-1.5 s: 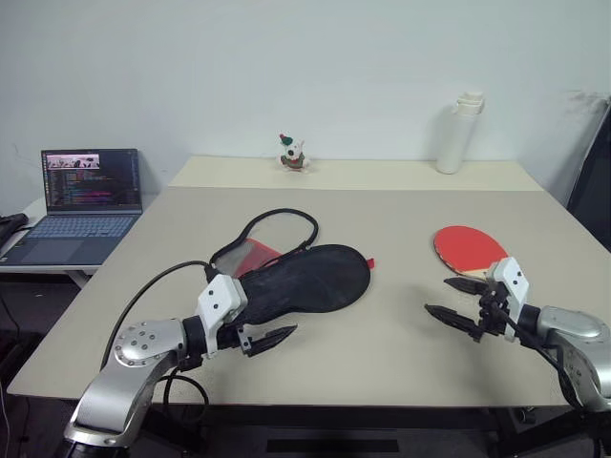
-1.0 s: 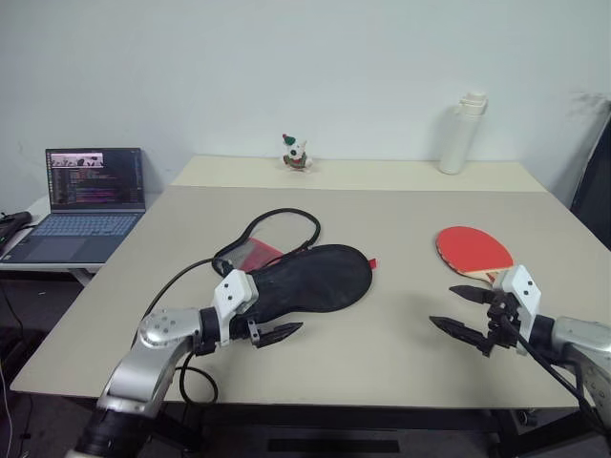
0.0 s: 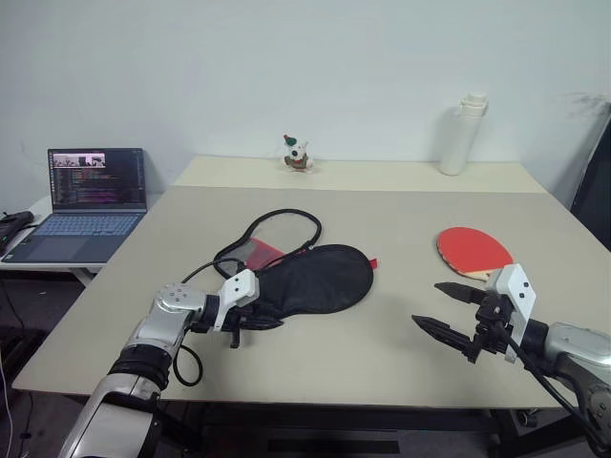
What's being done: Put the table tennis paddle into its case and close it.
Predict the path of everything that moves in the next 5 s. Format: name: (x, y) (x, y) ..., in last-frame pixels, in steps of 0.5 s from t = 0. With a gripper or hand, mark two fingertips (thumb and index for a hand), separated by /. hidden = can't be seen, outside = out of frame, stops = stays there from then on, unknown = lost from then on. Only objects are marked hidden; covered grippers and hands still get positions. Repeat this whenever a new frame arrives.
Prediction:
black and red paddle case: (291, 268) (308, 266) (325, 265) (343, 263) (342, 263) (339, 259) (345, 257) (362, 261) (373, 266) (373, 271) (372, 272)
left gripper: (284, 323)/(280, 313) (301, 319)/(295, 306) (319, 316)/(310, 299) (313, 302)/(300, 283) (293, 290)/(278, 273) (295, 288)/(279, 271) (298, 289)/(282, 270) (301, 291)/(286, 272) (302, 290)/(286, 271) (306, 286)/(292, 266) (311, 281)/(300, 259)
right gripper: (411, 316)/(433, 284) (417, 307)/(441, 282) (422, 299)/(448, 280) (422, 291)/(452, 281) (389, 289)/(415, 285) (357, 277)/(373, 274) (367, 274)/(370, 270) (406, 277)/(409, 272) (433, 275)/(435, 271) (456, 275)/(471, 265) (479, 279)/(508, 263)

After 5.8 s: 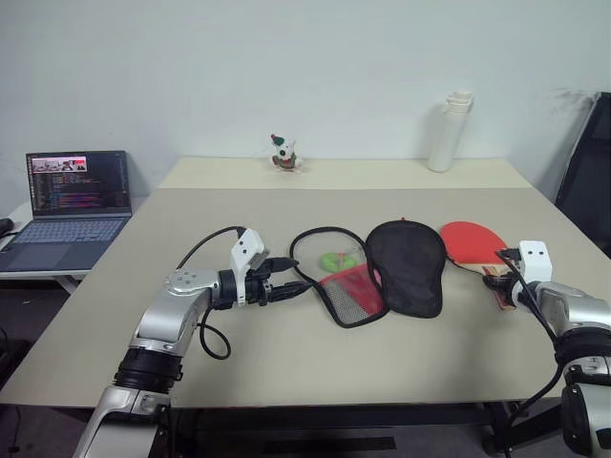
black and red paddle case: (372, 272) (372, 272) (372, 272) (372, 272) (372, 272) (379, 270) (395, 266) (411, 261) (418, 263) stops
red table tennis paddle: (476, 255) (442, 228) (418, 241) (413, 254) (412, 257) (414, 258) (419, 259) stops
left gripper: (312, 284)/(300, 262) (309, 286)/(296, 265) (311, 286)/(297, 265) (311, 287)/(297, 266) (309, 287)/(295, 266) (322, 277)/(309, 260) (361, 253)/(352, 240) (401, 228)/(395, 221) (405, 222)/(400, 217) (352, 230)/(348, 226) (326, 234)/(322, 231)
right gripper: (482, 279)/(497, 272) (443, 259)/(453, 254) (417, 271)/(427, 267) (404, 278)/(422, 272) (388, 264)/(418, 258) (395, 263)/(429, 254) (421, 273)/(453, 259) (447, 283)/(477, 263) (458, 283)/(488, 265) (452, 274)/(482, 264) (439, 277)/(470, 271)

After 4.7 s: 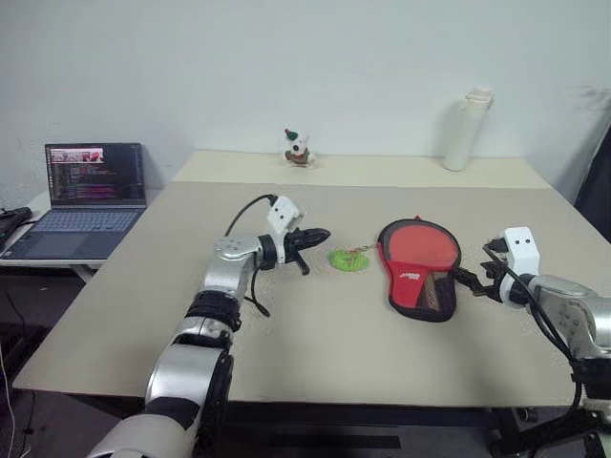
black and red paddle case: (419, 267) (417, 266) (406, 265) (382, 276) (363, 303) (373, 318) (380, 317) (382, 320) stops
red table tennis paddle: (423, 260) (420, 259) (408, 257) (386, 267) (366, 290) (373, 302) (379, 301) (382, 303) stops
green plush zipper charm: (348, 260) (348, 260) (337, 262) (322, 264) (305, 269) (305, 272) (307, 272) (309, 271) (311, 270) stops
left gripper: (331, 234)/(327, 230) (322, 234)/(318, 231) (312, 239)/(309, 235) (295, 284)/(293, 281) (291, 316)/(289, 313) (292, 329)/(290, 325) (291, 324)/(289, 321) (295, 307)/(290, 300) (308, 293)/(295, 276) (318, 284)/(300, 263) (320, 286)/(304, 263)
right gripper: (450, 271)/(480, 263) (432, 281)/(463, 277) (420, 283)/(424, 279) (389, 296)/(393, 291) (372, 324)/(376, 320) (394, 338)/(397, 333) (406, 342)/(413, 335) (402, 343)/(413, 333) (382, 309)/(396, 298) (368, 289)/(385, 277) (362, 296)/(381, 284)

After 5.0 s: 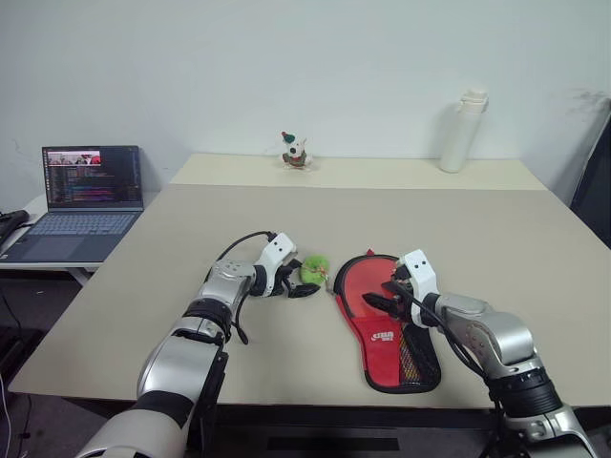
green plush zipper charm: (315, 269) (318, 266) (324, 263) (328, 261) (326, 262) (325, 264) (329, 266) (318, 271) (305, 274) (291, 281) (299, 275)
left gripper: (320, 286)/(304, 263) (317, 280)/(309, 270) (314, 274)/(311, 270) (316, 267)/(314, 262) (312, 249)/(308, 244) (322, 254)/(307, 242) (327, 272)/(309, 257) (316, 276)/(305, 266) (302, 279)/(299, 275) (289, 286)/(286, 282) (296, 278)/(293, 274)
right gripper: (362, 296)/(381, 284) (357, 296)/(377, 285) (359, 297)/(378, 286) (361, 301)/(380, 289) (361, 302)/(381, 289) (361, 303)/(381, 291) (360, 305)/(380, 293) (357, 309)/(377, 296) stops

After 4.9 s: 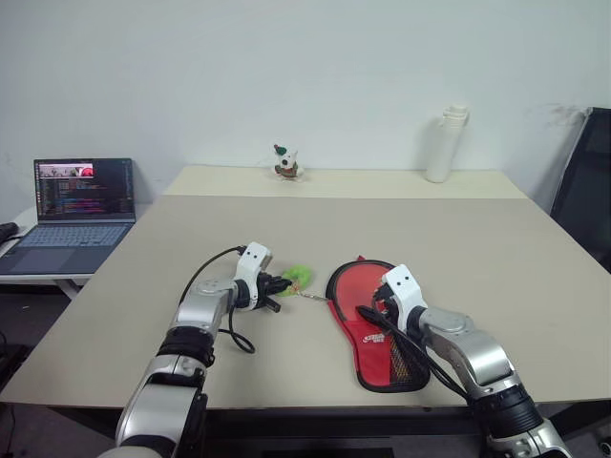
green plush zipper charm: (295, 280) (316, 258) (319, 248) (338, 241) hidden (382, 238) (372, 240) (363, 243) (354, 246) stops
white game controller: hidden hidden hidden (7, 167) (58, 158) (92, 153) (69, 155) (46, 157) hidden hidden hidden
left gripper: (292, 283)/(289, 280) (313, 257)/(310, 253) (317, 246)/(314, 242) (337, 239)/(333, 236) (367, 239)/(364, 235) (382, 246)/(379, 242) (377, 245)/(375, 223) (372, 243)/(370, 203) (353, 246)/(344, 212) (332, 252)/(315, 225) (316, 256)/(293, 235)
right gripper: (356, 307)/(375, 295) (356, 304)/(375, 292) (358, 305)/(378, 293) (358, 314)/(379, 302) (357, 324)/(378, 310) (354, 330)/(376, 315) (353, 330)/(375, 315) (352, 330)/(374, 315) (370, 315)/(394, 304) (394, 298)/(420, 291) (401, 281)/(429, 279)
human hand: outside outside outside (12, 144)/(10, 149) (72, 137)/(76, 145) (101, 134)/(109, 140) (80, 132)/(95, 145) (58, 130)/(82, 149) outside outside outside

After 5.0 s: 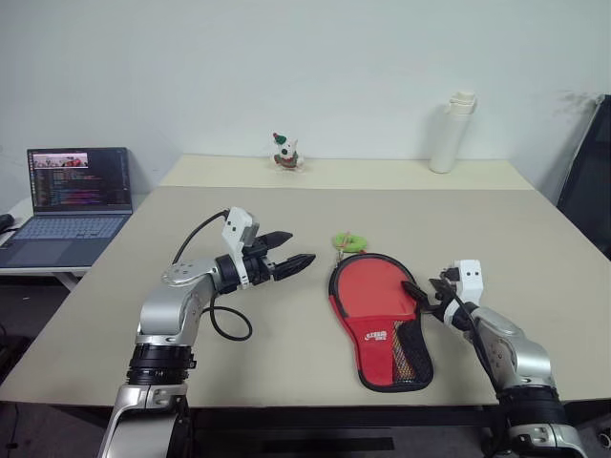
black and red paddle case: (380, 321) (378, 322) (375, 327) (372, 325) (376, 324) (376, 324) (375, 326) (371, 330) (368, 336) stops
red table tennis paddle: (380, 303) (378, 304) (374, 308) (371, 307) (375, 306) (375, 306) (373, 308) (369, 312) (367, 318) stops
left gripper: (316, 256)/(293, 235) (319, 258)/(296, 237) (309, 305)/(295, 278) (312, 309)/(298, 280) (316, 302)/(300, 275) (319, 304)/(304, 275) (315, 319)/(305, 285) (302, 342)/(301, 301) (291, 361)/(297, 314) (299, 337)/(298, 296) (307, 314)/(299, 279)
right gripper: (401, 281)/(429, 279) (402, 287)/(412, 282) (399, 299)/(407, 294) (393, 300)/(402, 295) (400, 288)/(427, 280) (402, 322)/(425, 308) (402, 339)/(416, 327) (396, 348)/(404, 339) (391, 358)/(395, 352) (388, 337)/(399, 329) (385, 317)/(402, 306)

